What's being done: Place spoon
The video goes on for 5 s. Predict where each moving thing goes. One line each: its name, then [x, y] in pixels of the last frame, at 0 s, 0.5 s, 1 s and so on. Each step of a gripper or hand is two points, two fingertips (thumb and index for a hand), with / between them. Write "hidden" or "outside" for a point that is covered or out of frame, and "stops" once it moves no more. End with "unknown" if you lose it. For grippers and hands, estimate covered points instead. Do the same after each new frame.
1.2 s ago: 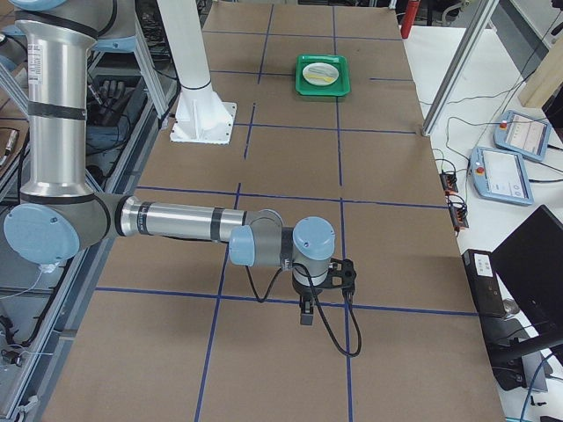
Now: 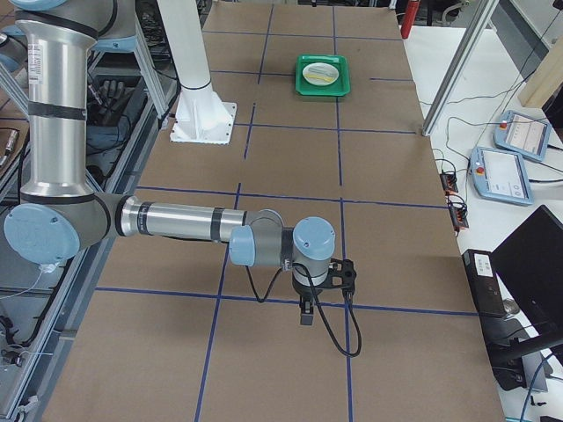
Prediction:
right gripper: outside [317, 48]/[318, 46] [317, 56]/[318, 53] [318, 71]/[319, 68] [317, 76]/[318, 73] [316, 79]/[317, 75] [316, 79]/[316, 76] [315, 78]/[316, 76] [316, 79]/[317, 77] [320, 82]/[320, 80] [323, 84]/[324, 83]
human hand: outside outside outside [533, 210]/[528, 209] [530, 210]/[524, 209] [526, 210]/[518, 208] [523, 211]/[515, 207] [522, 211]/[513, 207] [520, 212]/[511, 206] stops

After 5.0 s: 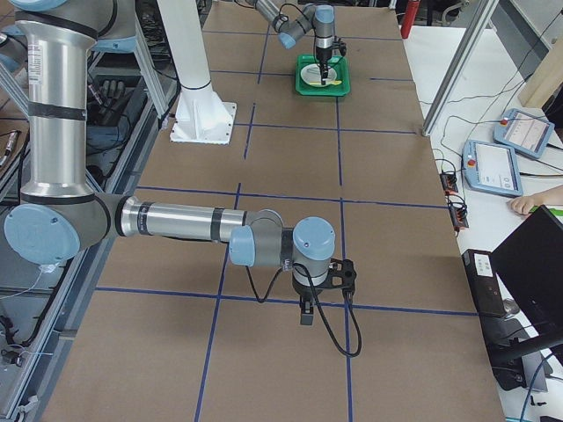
right gripper: [323, 84]/[324, 83] [322, 87]/[322, 85] [320, 90]/[321, 88] [326, 79]/[326, 76] [331, 67]/[331, 64] outside outside outside outside outside outside

